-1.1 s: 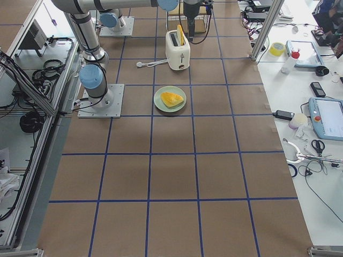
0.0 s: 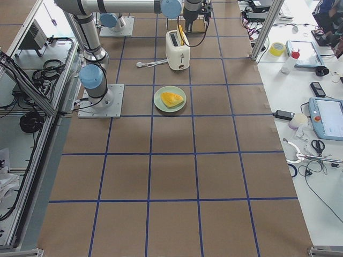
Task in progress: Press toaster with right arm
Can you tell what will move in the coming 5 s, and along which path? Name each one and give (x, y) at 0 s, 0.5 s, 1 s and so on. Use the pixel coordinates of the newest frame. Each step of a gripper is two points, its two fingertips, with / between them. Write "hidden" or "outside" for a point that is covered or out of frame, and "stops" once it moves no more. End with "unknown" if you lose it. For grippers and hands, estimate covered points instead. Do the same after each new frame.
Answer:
robot gripper: (187, 34)/(189, 34) (185, 42)/(187, 42) (184, 49)/(186, 49) (183, 55)/(184, 55) (182, 60)/(184, 60) (183, 61)/(184, 61) (183, 63)/(185, 63) stops

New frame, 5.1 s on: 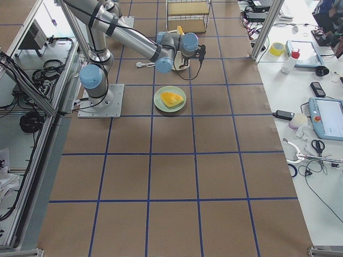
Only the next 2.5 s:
robot gripper: (185, 65)/(186, 65) (185, 55)/(186, 55) (185, 45)/(186, 45) (186, 40)/(188, 40) (188, 40)/(190, 40) (190, 41)/(191, 41)

